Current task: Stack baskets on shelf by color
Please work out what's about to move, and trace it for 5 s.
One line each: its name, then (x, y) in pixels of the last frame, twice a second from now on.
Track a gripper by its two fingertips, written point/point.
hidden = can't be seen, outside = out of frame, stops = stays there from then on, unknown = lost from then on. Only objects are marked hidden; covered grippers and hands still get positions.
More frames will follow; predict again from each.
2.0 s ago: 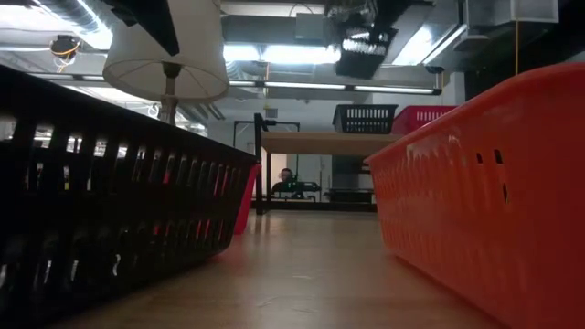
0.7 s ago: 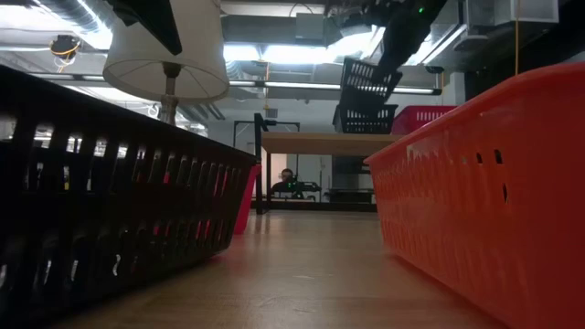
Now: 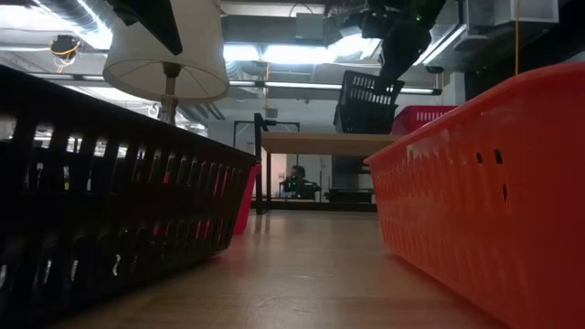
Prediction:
black plastic basket: (370, 96) (367, 106) (367, 106) (366, 114) stops
pink plastic basket: (201, 199) (201, 199) (201, 199) (201, 199) (201, 199) (201, 199) (201, 199) (199, 199) (188, 199) (178, 199) (169, 199)
robot's left gripper: (181, 48)/(181, 48) (181, 48)/(181, 48) (182, 48)/(182, 48) (182, 48)/(182, 48) (189, 48)/(189, 48) (227, 55)/(227, 55) (237, 62)/(237, 62) (241, 66)/(241, 66) (274, 112)/(274, 108) (275, 175)/(270, 172) (295, 158)/(291, 158)
robot's right gripper: (377, 90)/(377, 91) (378, 88)/(377, 90) (372, 58)/(371, 64) (369, 83)/(369, 84) (459, 39)/(454, 51) (530, 47)/(516, 64) (443, 141)/(442, 143) (355, 154)/(352, 156) (453, 49)/(446, 59) (481, 8)/(474, 21) (482, 10)/(475, 22)

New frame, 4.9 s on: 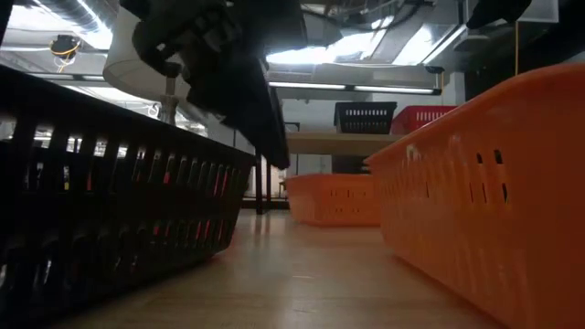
orange plastic basket: (338, 199) (340, 200) (341, 200) (338, 199) (316, 151) (300, 33) (297, 90) (297, 114) (299, 116) stops
robot's left gripper: (286, 167)/(281, 164) (319, 144)/(316, 148) (302, 157)/(290, 166) (302, 190)/(290, 200) (314, 138)/(314, 138) (308, 10)/(308, 10) (301, 91)/(301, 91) (306, 97)/(306, 97) (312, 93)/(313, 93) (321, 86)/(322, 87) (324, 108)/(325, 109)
robot's right gripper: (482, 10)/(475, 22) (484, 12)/(477, 24) (490, 18)/(482, 29) (492, 21)/(484, 32) stops

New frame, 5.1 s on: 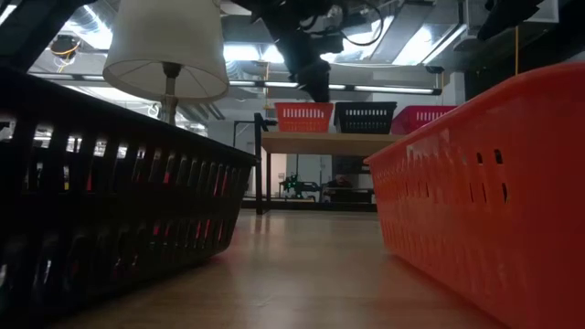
pink plastic basket: (169, 199) (169, 199) (169, 199) (169, 199) (169, 199) (169, 199) (169, 199) (169, 199) (169, 199) (169, 199) (363, 202)
orange plastic basket: (487, 192) (487, 192) (487, 192) (487, 192) (487, 192) (487, 192) (487, 192) (487, 192) (487, 192) (487, 192) (500, 194)
robot's left gripper: (327, 106)/(329, 107) (336, 83)/(338, 85) (361, 79)/(364, 80) (349, 57)/(352, 59) (253, 2)/(254, 2) (241, 3)/(243, 2) (242, 4)/(244, 3) (242, 4)/(244, 3) (244, 13)/(243, 8) (157, 79)/(151, 75) (270, 185)/(271, 185)
robot's right gripper: (495, 25)/(486, 35) (495, 25)/(486, 35) (492, 26)/(484, 35) (436, 26)/(437, 31) (376, 67)/(378, 68) (380, 100)/(383, 99) (390, 103)/(391, 102) (393, 104)/(394, 103) (418, 41)/(418, 46) (498, 14)/(494, 28) (515, 40)/(509, 54)

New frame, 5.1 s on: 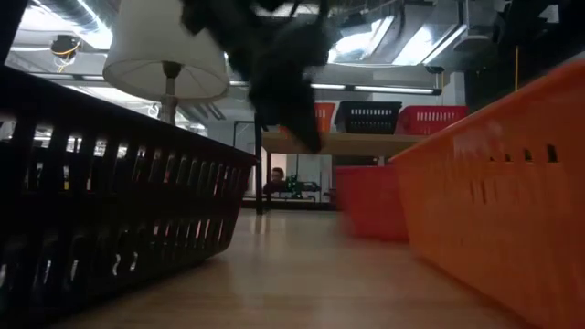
pink plastic basket: (396, 203) (443, 204) (443, 204) (433, 204) (367, 202) (368, 202) (371, 202) (372, 202) (381, 145) (396, 38) (426, 30)
robot's left gripper: (314, 155)/(317, 153) (258, 84)/(257, 78) (241, 75)/(237, 70) (251, 83)/(249, 79) (246, 90)/(243, 87) (185, 64)/(181, 65) (178, 30)/(176, 29) stops
robot's right gripper: (511, 37)/(506, 51) (560, 2)/(543, 28) outside (541, 219)/(538, 222) (420, 130)/(418, 143) (365, 159)/(364, 162) (362, 174)/(362, 175) (394, 203)/(393, 200) (383, 157)/(383, 157) outside (460, 15)/(460, 15)

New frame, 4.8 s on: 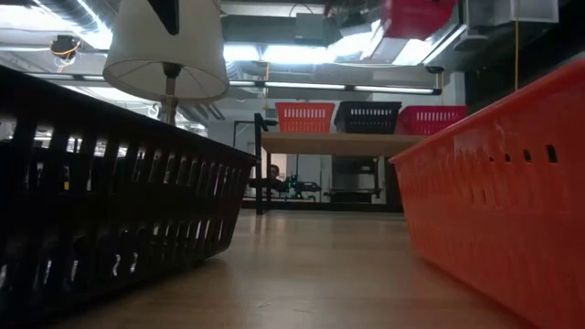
pink plastic basket: (419, 12) (441, 67) (434, 86) (430, 91) (429, 93) (431, 111) (431, 118) stops
black plastic basket: (117, 197) (117, 197) (117, 197) (117, 197) (117, 197) (117, 197) (117, 197) (117, 197) (117, 197) (166, 207) (309, 203)
robot's left gripper: (178, 31)/(176, 30) (185, 31)/(183, 31) (188, 39)/(188, 38) (189, 40)/(188, 40) (190, 40)/(190, 39) (192, 39)/(192, 39) (192, 39)/(192, 39) (196, 36)/(197, 33) (155, 23)/(142, 0) (166, 237)/(156, 239) (344, 193)/(347, 195)
robot's right gripper: outside (462, 58)/(462, 58) (449, 72)/(449, 72) (445, 84)/(445, 84) (446, 84)/(446, 84) (443, 99)/(439, 99) (454, 69)/(450, 73) (529, 17)/(519, 39) (539, 25)/(526, 48) (541, 9)/(524, 33) (537, 14)/(521, 37)

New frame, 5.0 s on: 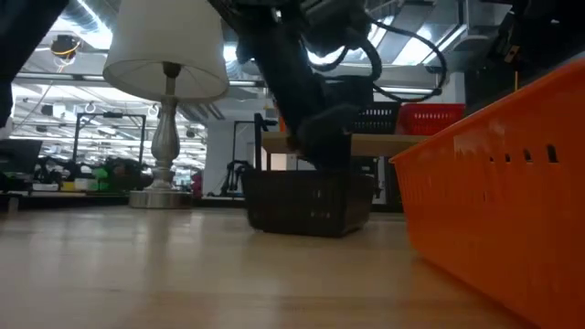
black plastic basket: (309, 203) (310, 203) (311, 203) (311, 203) (311, 203) (313, 203) (316, 186) (331, 103) (346, 20) (365, 38) (372, 64)
robot's left gripper: (344, 193)/(347, 195) (313, 32)/(312, 26) (186, 7)/(180, 3) outside outside outside stops
robot's right gripper: (537, 14)/(521, 37) outside/(494, 20) (426, 42)/(418, 59) (402, 63)/(395, 76) (345, 103)/(342, 108) (304, 163)/(306, 165) (332, 195)/(332, 193) (340, 189)/(340, 189) outside outside (389, 66)/(389, 66)

